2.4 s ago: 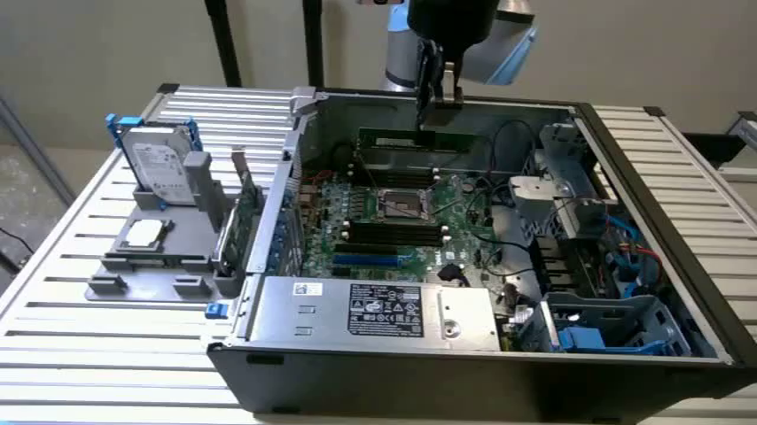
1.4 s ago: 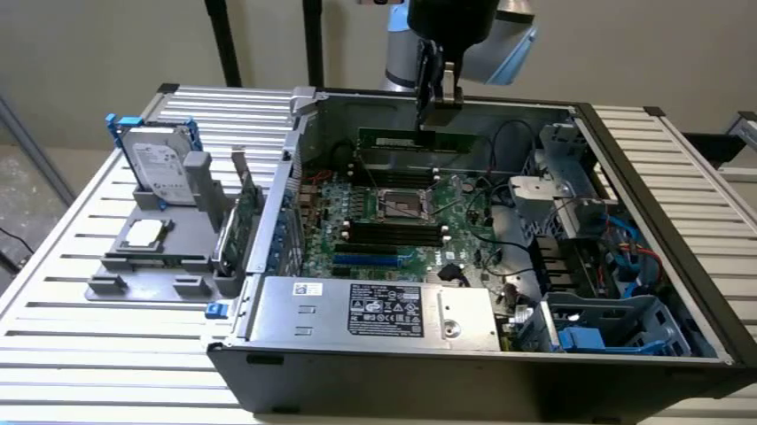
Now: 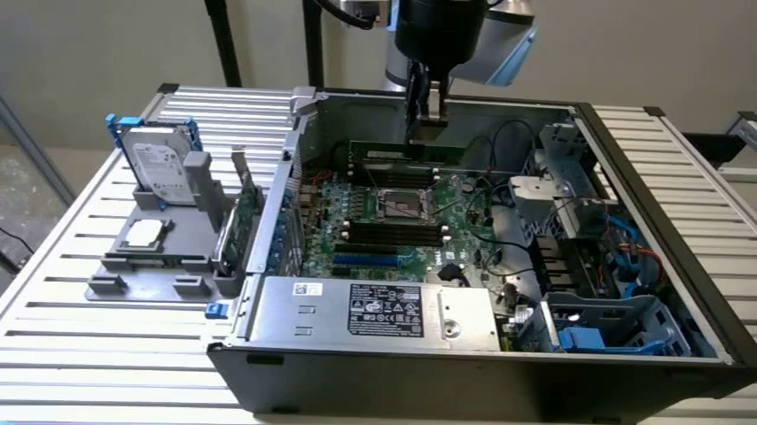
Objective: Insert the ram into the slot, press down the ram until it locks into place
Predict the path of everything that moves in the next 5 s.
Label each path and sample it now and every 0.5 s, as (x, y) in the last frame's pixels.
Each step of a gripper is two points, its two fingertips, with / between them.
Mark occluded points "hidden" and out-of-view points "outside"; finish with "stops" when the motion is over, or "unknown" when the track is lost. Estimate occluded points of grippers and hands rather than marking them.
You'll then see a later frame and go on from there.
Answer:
green RAM stick: (407, 153) (406, 159) (406, 164) (406, 169) (405, 173) (405, 178) (405, 183) (404, 188) (403, 193) (402, 199) (402, 204)
gripper: (413, 150)/(413, 152) (412, 156)/(412, 158) (412, 161)/(412, 163) (412, 166)/(412, 168) (411, 170)/(411, 172) (410, 175)/(410, 176) (410, 180)/(410, 182) (409, 185)/(409, 187) (408, 190)/(408, 192) (407, 195)/(407, 197) (406, 201)/(406, 202)

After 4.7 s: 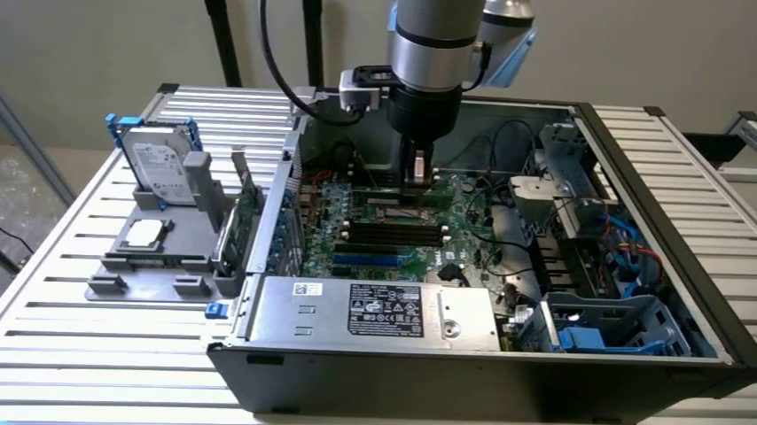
green RAM stick: (402, 201) (402, 207) (401, 212) (401, 217) (399, 222) (398, 224) stops
gripper: (406, 198)/(406, 199) (406, 203)/(406, 205) (406, 208)/(406, 210) (405, 213)/(405, 215) (403, 218)/(403, 219) (402, 221)/(402, 223) stops

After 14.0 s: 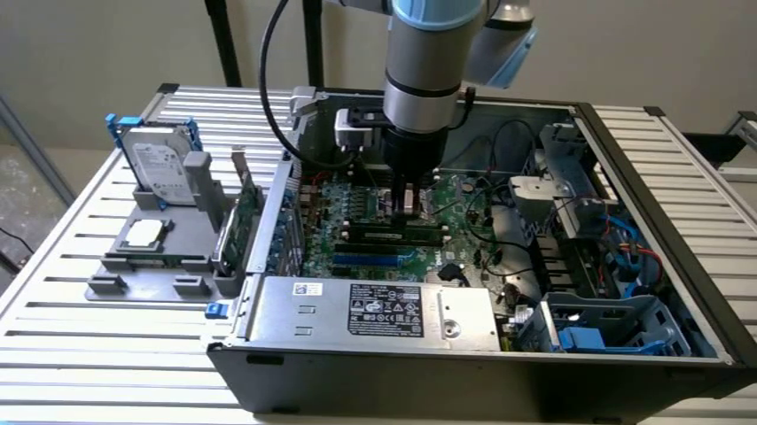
gripper: (397, 222)/(397, 223) (397, 224)/(397, 224) (397, 226)/(397, 226) (399, 219)/(399, 220) (403, 208)/(403, 209) stops

